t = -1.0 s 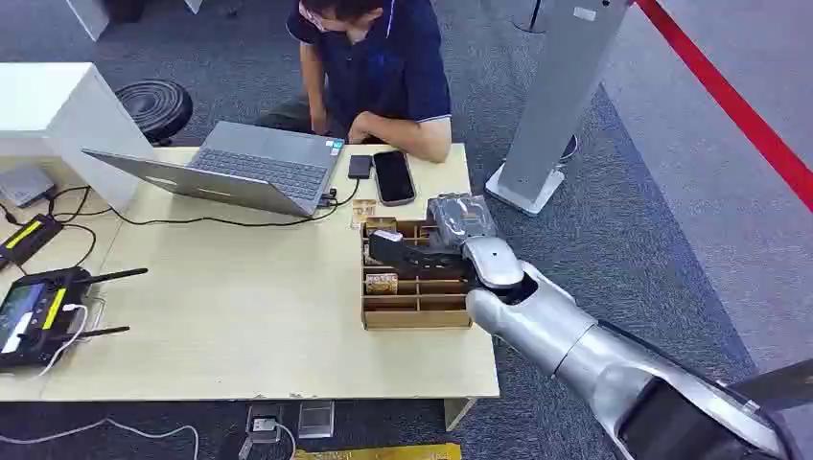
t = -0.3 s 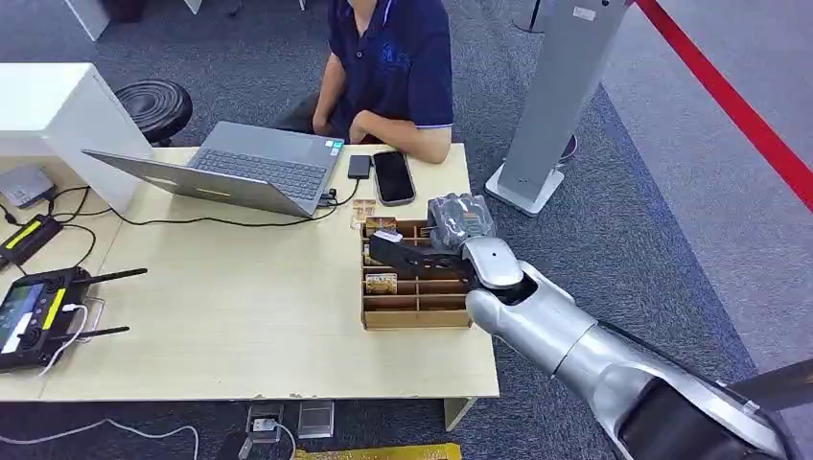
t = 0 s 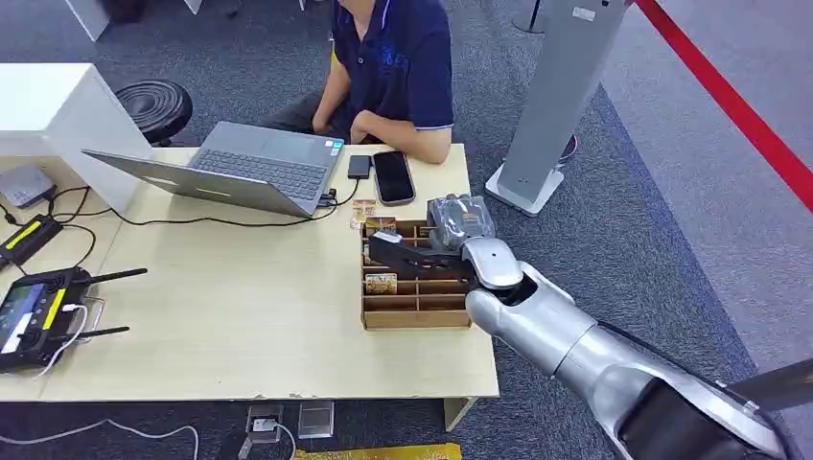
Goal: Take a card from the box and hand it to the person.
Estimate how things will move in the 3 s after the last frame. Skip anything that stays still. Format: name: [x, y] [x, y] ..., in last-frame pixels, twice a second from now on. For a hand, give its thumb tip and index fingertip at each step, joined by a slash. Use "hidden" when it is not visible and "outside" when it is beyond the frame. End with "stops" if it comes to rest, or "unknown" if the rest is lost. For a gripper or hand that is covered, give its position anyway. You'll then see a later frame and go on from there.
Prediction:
gold printed card: hidden [427, 215] [420, 170] [420, 134] [427, 135] [396, 164] [363, 191]
five-fingered robot hand: [433, 247]/[432, 236] [434, 222]/[433, 212] [428, 167]/[426, 157] [429, 137]/[428, 128] [434, 141]/[435, 132] [431, 157]/[440, 112] [427, 172]/[443, 90]
human hand on the left: [328, 130]/[321, 135] [327, 129]/[320, 135] [327, 128]/[319, 135] [336, 128]/[328, 135] [393, 122]/[384, 147] [380, 149]/[373, 166] [354, 177]/[348, 183]

